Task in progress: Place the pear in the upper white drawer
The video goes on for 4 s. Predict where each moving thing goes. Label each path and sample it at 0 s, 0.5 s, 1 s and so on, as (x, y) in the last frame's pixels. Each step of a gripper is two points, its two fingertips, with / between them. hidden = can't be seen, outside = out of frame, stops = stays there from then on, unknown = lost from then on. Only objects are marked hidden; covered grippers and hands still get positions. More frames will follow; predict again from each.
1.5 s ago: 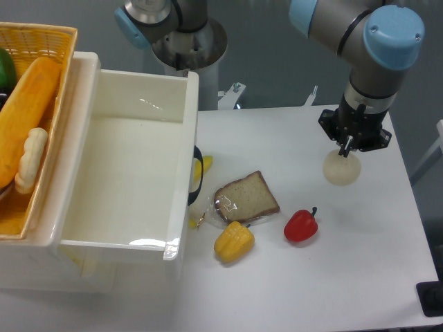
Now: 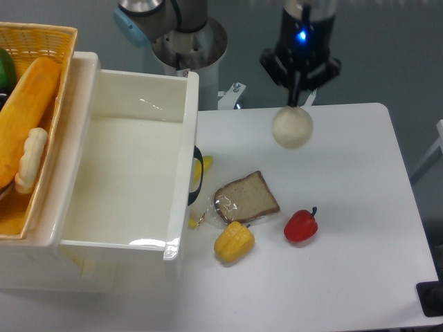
pale cream pear: (292, 127) (241, 108) (176, 120) (137, 151) (134, 167) (137, 179) (142, 185) (141, 182) (140, 178)
gripper: (293, 102)/(293, 102) (243, 73)/(243, 73) (172, 87)/(172, 87) (139, 126)/(139, 126) (135, 147)/(135, 147) (137, 158)/(133, 156) (149, 167)/(125, 157) (170, 161)/(125, 143) (228, 150)/(180, 135)

